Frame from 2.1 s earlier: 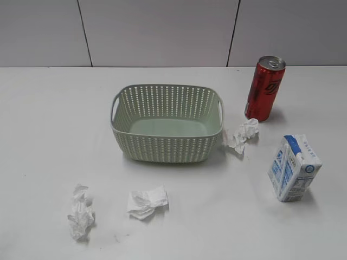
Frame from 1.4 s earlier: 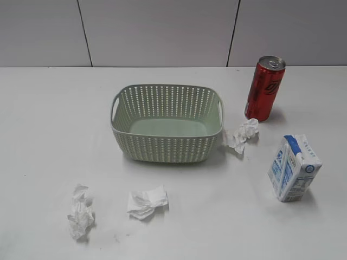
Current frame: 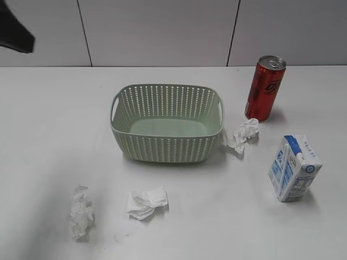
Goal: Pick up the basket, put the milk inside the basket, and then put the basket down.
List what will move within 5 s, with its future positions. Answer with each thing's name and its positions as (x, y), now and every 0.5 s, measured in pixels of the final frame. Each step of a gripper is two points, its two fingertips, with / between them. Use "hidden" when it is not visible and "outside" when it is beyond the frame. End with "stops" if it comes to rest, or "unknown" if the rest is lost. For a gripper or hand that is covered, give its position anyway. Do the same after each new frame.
green plastic basket: (168, 123) (168, 123) (168, 123) (164, 124) (157, 121) (153, 103) stops
robot's left gripper: outside/(28, 43) (82, 80)/(114, 83) (102, 113)/(129, 117) (118, 119)/(122, 119) (112, 113)/(112, 113) (102, 94)/(102, 94) stops
robot's right gripper: outside outside outside outside outside outside outside outside (299, 133)/(336, 127) (276, 168)/(308, 163) (283, 170)/(299, 168)

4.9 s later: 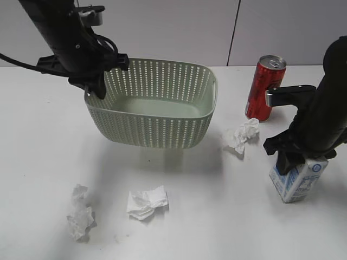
green plastic basket: (151, 103) (152, 101) (152, 101) (152, 103) (149, 108) (152, 107) (155, 107) (158, 106) (161, 109) (164, 120) (168, 125)
blue and white milk carton: (298, 170) (287, 116) (236, 46) (190, 72) (179, 96) (180, 98) (183, 96) (185, 95) (187, 98) (189, 110) (191, 114)
robot's left gripper: (102, 95)/(102, 95) (103, 93)/(103, 93) (103, 93)/(103, 93) (103, 94)/(103, 94) (101, 97)/(101, 97) (103, 97)/(103, 97) (108, 96)/(108, 96) (109, 96)/(109, 96) (113, 101)/(113, 101) (119, 114)/(119, 114) (115, 120)/(136, 117)
robot's right gripper: (282, 171)/(299, 168) (274, 122)/(291, 118) (217, 31)/(236, 29) (168, 81)/(184, 77) (158, 88)/(183, 82) outside (342, 76)/outside outside outside outside outside

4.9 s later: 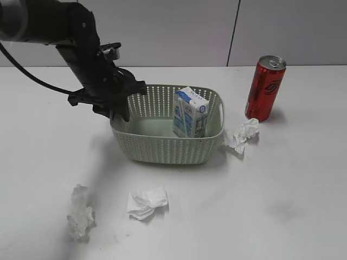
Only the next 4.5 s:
robot's left gripper: (120, 120)/(129, 119) (104, 100)/(136, 95) (18, 36)/(61, 40) outside outside outside outside outside outside outside

